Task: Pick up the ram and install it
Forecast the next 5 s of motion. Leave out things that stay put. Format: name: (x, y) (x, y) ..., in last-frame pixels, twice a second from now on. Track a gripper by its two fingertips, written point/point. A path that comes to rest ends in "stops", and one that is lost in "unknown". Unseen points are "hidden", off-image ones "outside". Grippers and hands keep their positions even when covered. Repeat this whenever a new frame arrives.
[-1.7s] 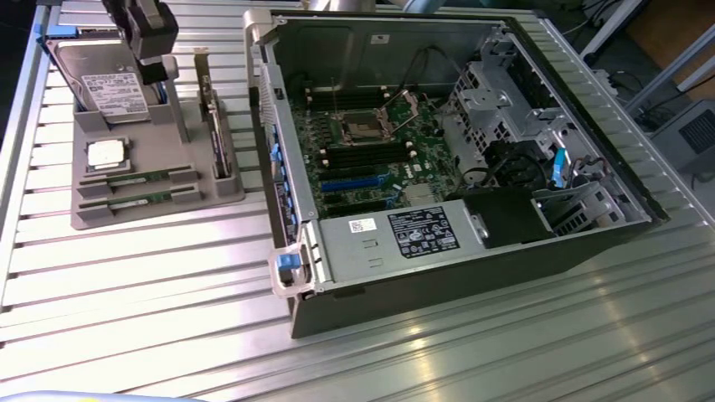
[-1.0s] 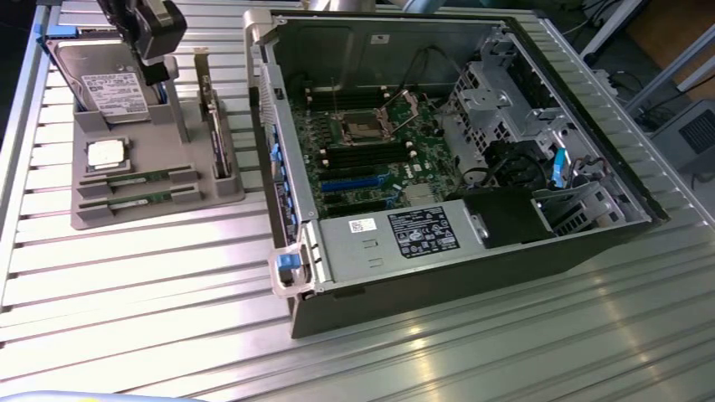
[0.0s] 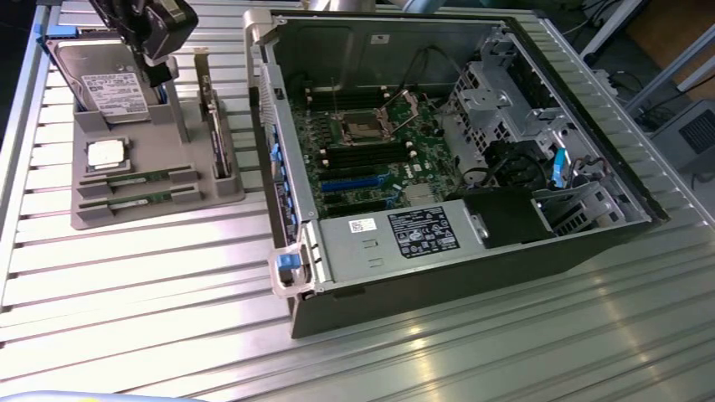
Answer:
black robot gripper: (161, 83)/(145, 54) (163, 83)/(145, 55) (164, 83)/(145, 56) (163, 85)/(145, 57) (162, 76)/(147, 49) (162, 70)/(148, 43) (162, 70)/(149, 43) (162, 71)/(151, 43) (162, 73)/(154, 44) stops

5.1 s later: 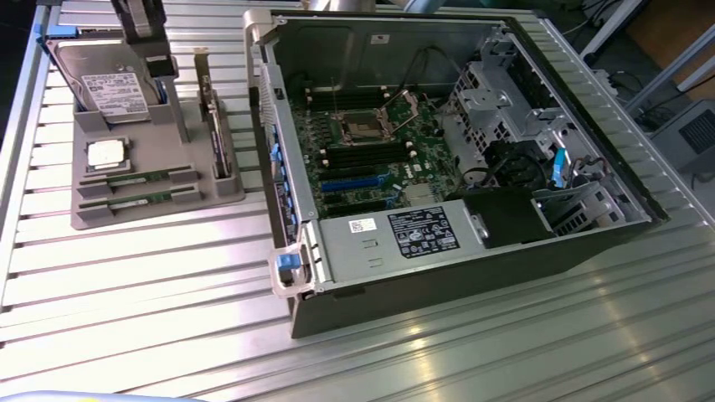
black robot gripper: (162, 75)/(159, 46) (161, 77)/(160, 48) (161, 79)/(161, 51) (160, 81)/(162, 53) (160, 83)/(163, 55) (159, 87)/(162, 59) (159, 90)/(162, 62) (159, 93)/(162, 65) (160, 97)/(162, 68) stops

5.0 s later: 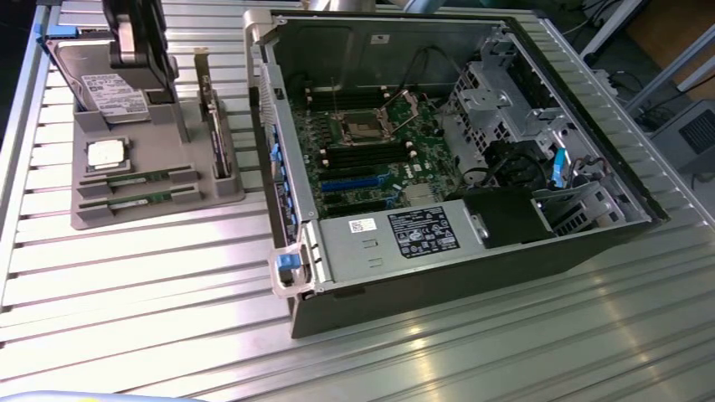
black robot gripper: (162, 102)/(163, 73) (162, 104)/(163, 75) (163, 107)/(163, 78) (163, 109)/(163, 80) (163, 112)/(163, 83) (164, 114)/(164, 85) (164, 116)/(164, 87) (165, 117)/(164, 88) stops

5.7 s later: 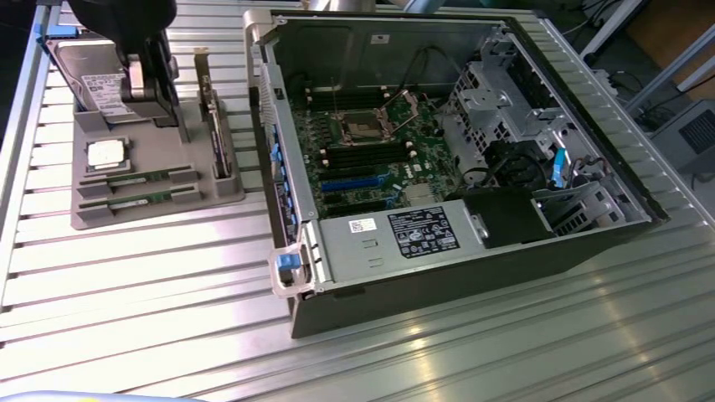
black robot gripper: (166, 125)/(165, 96) (167, 127)/(166, 98) (167, 129)/(166, 100) (167, 131)/(166, 102) (167, 133)/(166, 104) (167, 135)/(166, 106) (166, 137)/(165, 108) (166, 139)/(165, 110) (166, 141)/(165, 112) stops

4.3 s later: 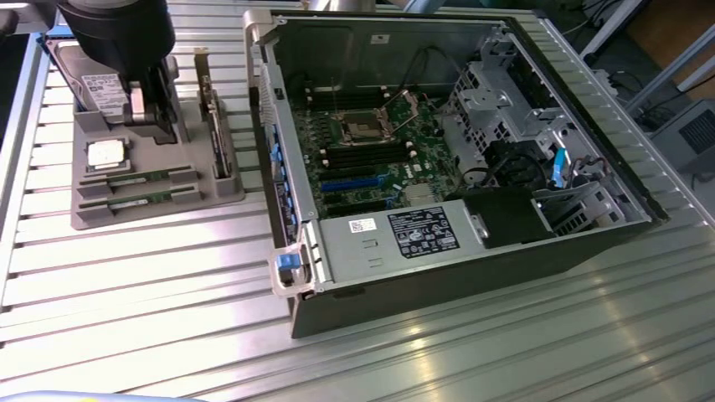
black robot gripper: (165, 142)/(165, 114) (165, 144)/(165, 116) (163, 146)/(163, 119) (161, 147)/(161, 122) (158, 149)/(158, 124) (155, 151)/(156, 127) (152, 154)/(154, 131) (150, 157)/(152, 133) (150, 160)/(153, 137) stops

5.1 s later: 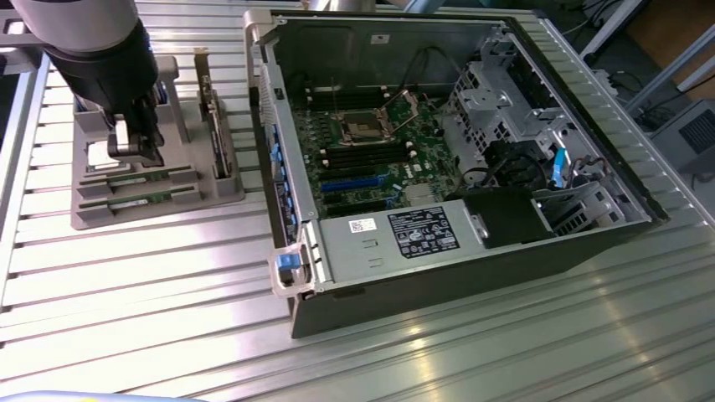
black robot gripper: (153, 165)/(154, 142) (154, 168)/(155, 144) (155, 171)/(156, 147) (157, 173)/(157, 150) (158, 176)/(158, 153) (158, 180)/(158, 156) (158, 183)/(158, 160) (158, 187)/(158, 163) (156, 190)/(156, 167) (153, 195)/(153, 171) (150, 199)/(150, 176)

